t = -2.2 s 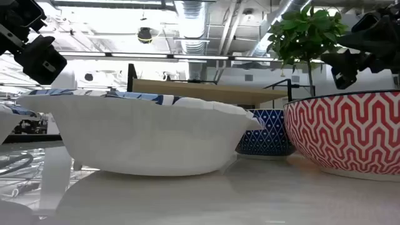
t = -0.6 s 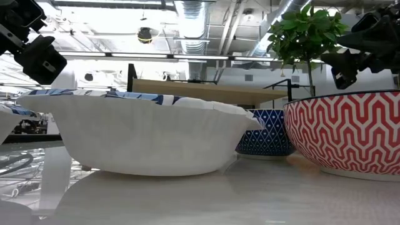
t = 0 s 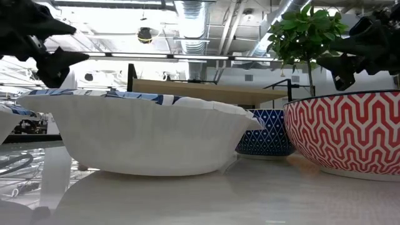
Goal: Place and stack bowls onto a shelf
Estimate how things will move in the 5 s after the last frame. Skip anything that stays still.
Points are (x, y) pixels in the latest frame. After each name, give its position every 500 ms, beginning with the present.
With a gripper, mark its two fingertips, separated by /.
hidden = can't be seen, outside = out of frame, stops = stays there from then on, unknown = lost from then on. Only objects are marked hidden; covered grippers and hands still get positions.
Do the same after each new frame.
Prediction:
robot's left gripper: (88, 57)/(77, 34) (95, 42)/(91, 18) (95, 28)/(89, 4) outside (87, 18)/outside (97, 23)/(107, 0) (96, 23)/(106, 1) (93, 24)/(102, 1) (95, 24)/(105, 2) stops
robot's right gripper: (328, 50)/(316, 65) (327, 49)/(316, 66) (324, 46)/(317, 67) (322, 26)/(315, 48) (311, 10)/(305, 32) (243, 40)/(250, 62) (189, 83)/(203, 99) (186, 124)/(204, 133) (205, 119)/(222, 125) (222, 113)/(238, 117) (242, 122)/(257, 122)

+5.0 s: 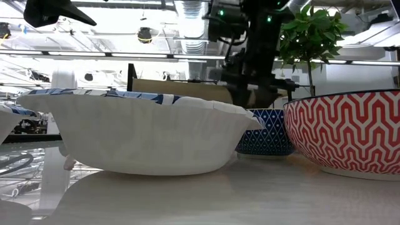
white paper bowl with blue rim: hidden hidden hidden hidden hidden (176, 90) (189, 18) (246, 31) (250, 64) (245, 74) (241, 79)
robot's right gripper: (242, 122)/(257, 122) (238, 123)/(253, 123) (241, 139)/(256, 139) (244, 139)/(248, 139) (230, 124)/(231, 124) (214, 96)/(215, 97) (213, 14)/(213, 15) (288, 40)/(288, 40) (272, 66)/(273, 66) (261, 79)/(263, 80) (263, 80)/(268, 83)

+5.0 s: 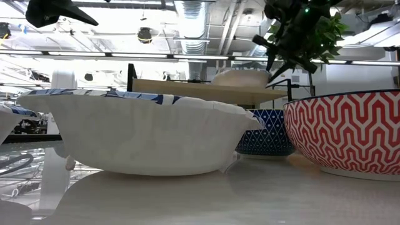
white paper bowl with blue rim: (143, 131) (143, 131) (143, 131) (143, 131) (143, 131) (143, 131) (144, 134) (147, 128) (146, 75) (158, 30) (220, 20)
blue patterned ceramic bowl: (265, 134) (265, 134) (265, 134) (265, 134) (265, 134) (265, 134) (269, 134) (275, 134) (278, 134) stops
robot's right gripper: (263, 80)/(268, 83) (264, 69)/(276, 76) (241, 37)/(250, 53) (199, 60)/(205, 76) (168, 94)/(174, 108) (186, 113)/(190, 122) (179, 109)/(183, 118) (179, 134)/(182, 137) (177, 122)/(178, 122) (195, 42)/(195, 43) (269, 8)/(270, 9)

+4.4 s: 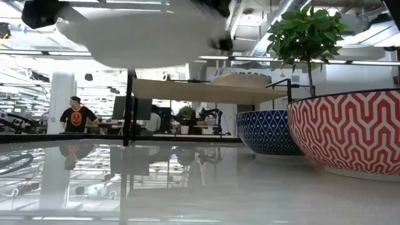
white paper bowl with blue rim: (145, 32) (208, 22) (254, 18) (239, 41) (242, 66) (236, 77) stops
robot's right gripper: (186, 52)/(186, 52) (257, 9)/(257, 9) (280, 19)/(280, 20) (265, 49)/(265, 49) (267, 70)/(267, 70) (259, 79)/(260, 79) (257, 76)/(263, 79) (256, 55)/(271, 64) (354, 36)/(366, 49) outside outside

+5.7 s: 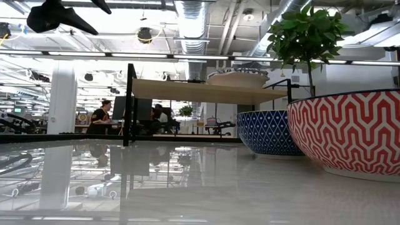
white paper bowl with blue rim: hidden hidden hidden (230, 29) (237, 51) (238, 60) (237, 66) (236, 70) (241, 70) (239, 74) (239, 74)
robot's left gripper: (100, 33)/(111, 15) (99, 33)/(111, 15) (100, 33)/(111, 15) (102, 32)/(113, 15) (101, 33)/(112, 15) (101, 33)/(112, 15) (101, 33)/(112, 15) (101, 33)/(112, 15) (101, 33)/(112, 15) (101, 33)/(112, 15) (72, 32)/(76, 6)
robot's right gripper: outside outside outside (255, 25)/(256, 26) (262, 56)/(263, 56) (260, 60)/(261, 61) (260, 65)/(261, 66) (260, 67)/(262, 68) (253, 63)/(264, 70) (260, 51)/(274, 61) (242, 9)/(251, 29)

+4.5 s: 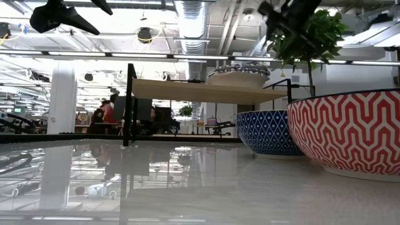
white paper bowl with blue rim: hidden hidden hidden hidden hidden hidden (123, 138) (168, 138) (168, 138) (171, 110) (177, 62)
robot's left gripper: (101, 33)/(112, 15) (72, 32)/(76, 6) outside outside outside outside (69, 157)/(59, 139) (12, 150)/outside (70, 71)/(69, 49) (72, 57)/(74, 36) (69, 61)/(69, 41)
robot's right gripper: (260, 51)/(274, 61) (242, 9)/(251, 29) (243, 26)/(253, 47) (242, 24)/(252, 46) (247, 23)/(255, 46) (255, 21)/(261, 45) (255, 40)/(261, 59) (223, 82)/(231, 94) (202, 111)/(211, 121) (205, 136)/(213, 143) (212, 135)/(212, 135)

